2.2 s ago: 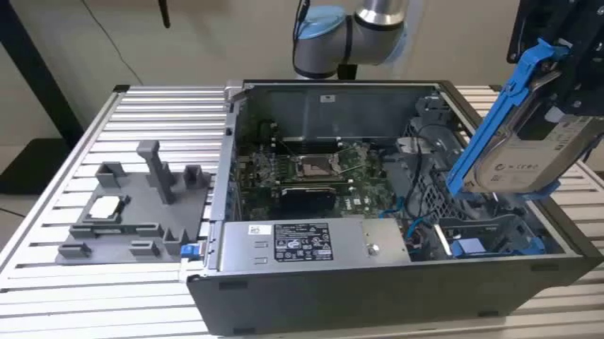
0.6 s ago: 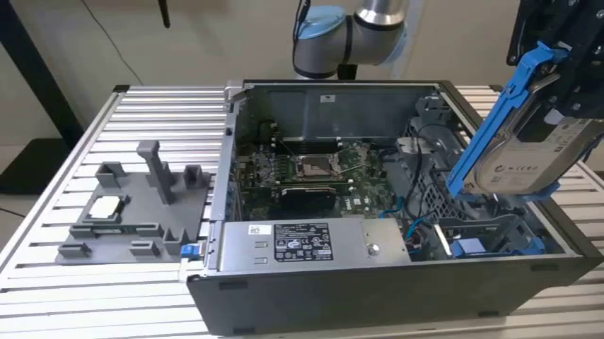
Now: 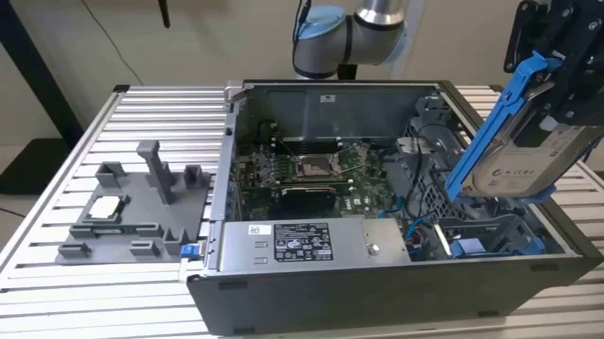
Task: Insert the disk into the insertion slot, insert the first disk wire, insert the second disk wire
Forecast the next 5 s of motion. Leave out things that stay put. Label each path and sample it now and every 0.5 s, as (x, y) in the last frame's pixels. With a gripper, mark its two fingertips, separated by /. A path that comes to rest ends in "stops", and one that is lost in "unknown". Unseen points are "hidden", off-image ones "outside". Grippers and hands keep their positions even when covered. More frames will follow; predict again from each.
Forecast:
hard disk in blue caddy: (535, 137) (534, 141) (532, 144) (532, 146) (530, 149) (526, 153) (523, 157) (520, 160) (519, 168) (519, 175) (517, 181)
gripper: (509, 128)/(523, 143) (506, 131)/(520, 146) (506, 134)/(520, 149) (505, 135)/(519, 150) (505, 136)/(518, 151) (502, 141)/(515, 156) (499, 146)/(512, 161) (498, 150)/(511, 165) (499, 156)/(512, 172) (501, 162)/(513, 178) (499, 170)/(511, 186)

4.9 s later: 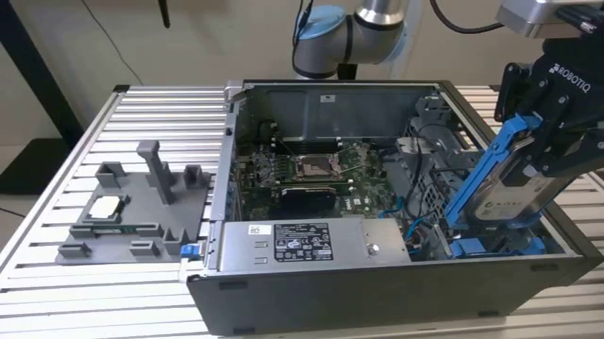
hard disk in blue caddy: (518, 180) (515, 186) (511, 193) (508, 198) (497, 214) (474, 247) (469, 253) stops
gripper: (499, 168)/(512, 184) (498, 177)/(509, 193) (493, 181)/(505, 197) (489, 187)/(500, 203) (486, 192)/(496, 207) (482, 184)/(496, 206) (482, 178)/(495, 200) (482, 173)/(495, 194) (479, 170)/(492, 190) (474, 166)/(486, 187) (471, 165)/(481, 186)

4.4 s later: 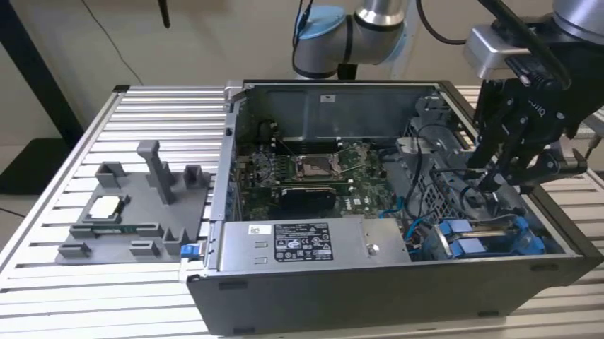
black disk cable: (453, 173) (453, 173) (453, 173) (453, 173) (454, 174) (454, 174) (457, 175) (459, 175) (462, 176) stops
gripper: (475, 166)/(487, 187) (472, 166)/(482, 186) (469, 165)/(478, 185) (469, 170)/(473, 178) (468, 170)/(471, 176) (473, 176)/(475, 183) (480, 185)/(484, 191) (486, 188)/(490, 194) (489, 191)/(492, 197) stops

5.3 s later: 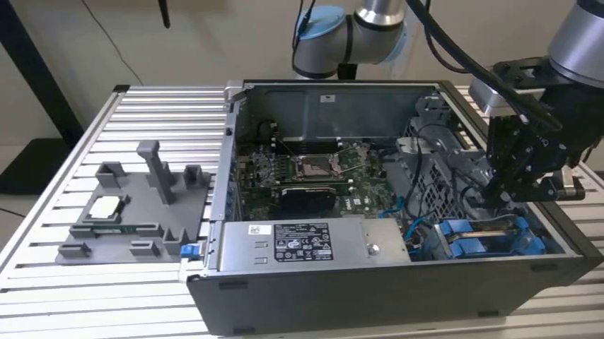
black disk cable: (465, 178) (467, 179) (469, 179) (471, 180) (474, 181) stops
gripper: (491, 198)/(495, 204) (493, 201)/(497, 207) (493, 202)/(497, 208) (496, 206)/(500, 212) (497, 209)/(501, 215) (499, 210)/(503, 216) (499, 211)/(503, 217) (499, 212)/(503, 218) (499, 213)/(503, 219) (499, 214)/(503, 220) (496, 217)/(500, 224)

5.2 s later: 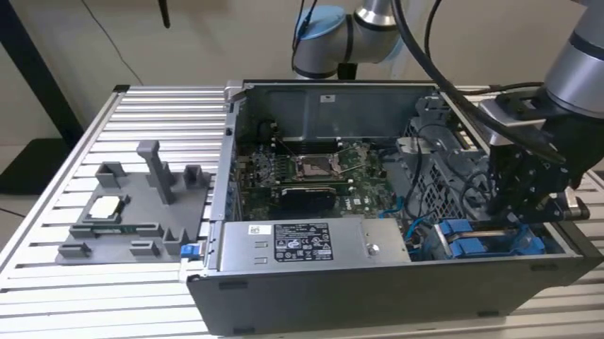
gripper: (497, 216)/(501, 223) (502, 204)/(510, 215) (511, 192)/(520, 203) (516, 185)/(525, 196) (521, 184)/(530, 195) (526, 181)/(535, 192) (525, 180)/(534, 191) (523, 179)/(531, 189) (523, 178)/(531, 189) (526, 180)/(534, 190) (527, 183)/(531, 188)

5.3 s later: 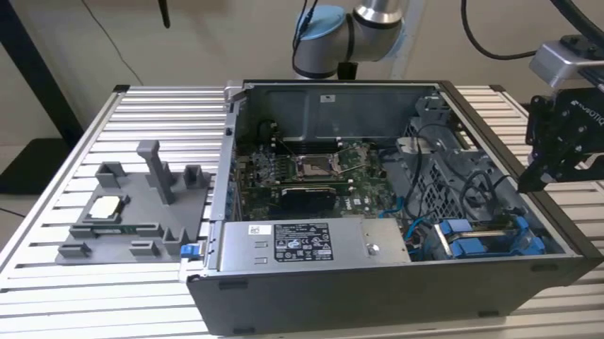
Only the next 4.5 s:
thin black disk cable: (503, 182) (502, 181) (497, 175) (488, 173) (479, 172) (477, 175) (474, 177) stops
gripper: (528, 184)/(530, 188) (527, 182)/(530, 186) (526, 175)/(528, 178) (516, 173)/(519, 177) (499, 174)/(501, 177) (486, 177)/(488, 181) (489, 184)/(491, 188) (492, 194)/(494, 198) stops

